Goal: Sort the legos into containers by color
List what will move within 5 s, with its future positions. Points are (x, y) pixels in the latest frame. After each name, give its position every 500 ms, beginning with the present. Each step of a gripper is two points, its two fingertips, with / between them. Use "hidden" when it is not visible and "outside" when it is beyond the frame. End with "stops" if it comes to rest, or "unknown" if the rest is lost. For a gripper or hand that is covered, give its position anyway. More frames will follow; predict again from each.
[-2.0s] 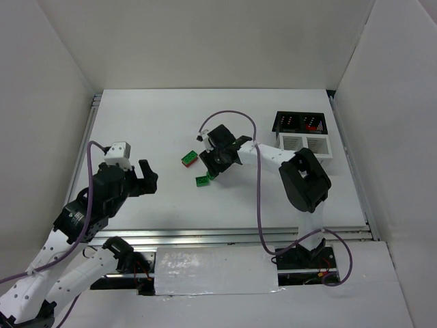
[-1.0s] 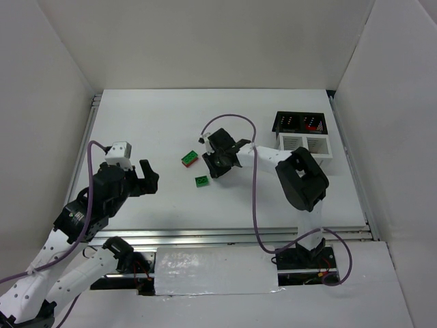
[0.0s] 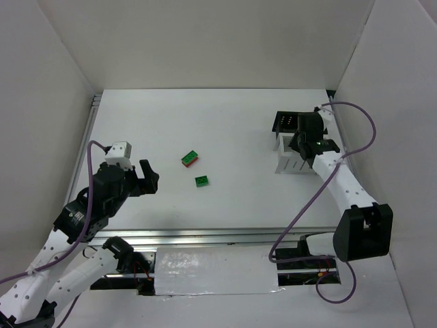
green lego brick: (202, 181) (202, 181) (202, 181) (200, 182) hidden (292, 151) hidden hidden hidden hidden hidden
long green lego brick: (189, 157) hidden hidden hidden hidden (189, 157) (190, 157) (191, 156) (195, 157) (201, 159) (200, 159)
red lego brick: (190, 161) hidden hidden hidden hidden (190, 161) (191, 160) (191, 160) (195, 160) (201, 161) (200, 162)
robot's left gripper: (132, 175)/(157, 174) (132, 175)/(157, 174) (118, 175)/(144, 170) (122, 175)/(147, 171) (123, 175)/(148, 171) (124, 175)/(149, 171) (132, 173)/(157, 171) (166, 160)/(187, 160) (177, 153)/(195, 158) (183, 152)/(201, 157) (191, 146)/(209, 151)
robot's right gripper: (295, 142)/(301, 146) (261, 140)/(283, 146) (196, 183)/(217, 178) (194, 182)/(206, 179) (225, 156)/(238, 157) (292, 142)/(303, 149) (284, 139)/(304, 150) (250, 155)/(268, 159) (246, 168)/(262, 169) (244, 170)/(261, 171) (244, 171)/(260, 172)

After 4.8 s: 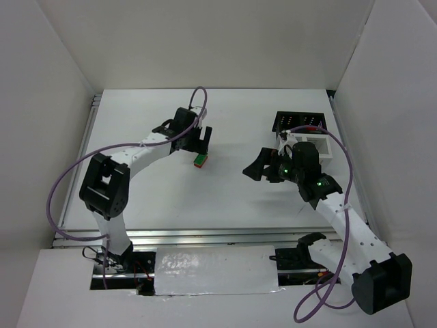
long green lego brick: (200, 159) (200, 159) (206, 158) (227, 157) (233, 175) (230, 177) (207, 167) (183, 157) (166, 174) stops
red lego brick: (201, 162) (200, 162) (207, 162) (231, 162) (237, 180) (238, 180) (268, 149) (298, 119) (310, 125) stops
robot's left gripper: (187, 144)/(207, 149) (194, 156)/(205, 160) (198, 159)/(206, 161) (228, 160)/(230, 165) (233, 176)/(234, 182) (233, 179)/(233, 184) (223, 174)/(223, 181) (180, 160)/(189, 163) (160, 179)/(170, 181) (156, 176)/(166, 178) (156, 176)/(166, 178)
robot's right gripper: (244, 171)/(260, 172) (243, 171)/(260, 172) (242, 170)/(258, 171) (239, 183)/(247, 173) (240, 180)/(244, 169) (238, 181)/(239, 175) (245, 182)/(247, 175) (300, 118)/(308, 122) (326, 111)/(333, 117) (321, 111)/(328, 117) (316, 112)/(323, 117)

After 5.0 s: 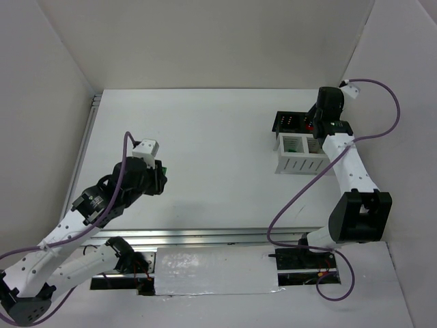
long green lego brick: (163, 173) (164, 173) (163, 172) (163, 172) (164, 172) (167, 173) (170, 178) (170, 181) hidden hidden (292, 146)
red lego brick: (311, 126) (306, 122) (303, 121) (307, 122) (309, 126) hidden (312, 128) (312, 128) (312, 128) hidden hidden
robot's left gripper: (156, 176)/(166, 178) (156, 176)/(166, 178) (156, 176)/(166, 178) (156, 176)/(166, 178) (156, 176)/(166, 178) (162, 173)/(170, 177) (170, 181)/(176, 187) (168, 182)/(175, 189) (153, 171)/(174, 183) (134, 172)/(159, 174) (134, 172)/(159, 174)
robot's right gripper: (316, 112)/(323, 117) (310, 113)/(317, 118) (304, 113)/(311, 117) (311, 113)/(318, 117) (307, 111)/(326, 124) (214, 146)/(231, 146) (172, 181)/(186, 179) (167, 176)/(170, 176) (178, 164)/(181, 164) (304, 126)/(307, 128) (295, 124)/(315, 137)

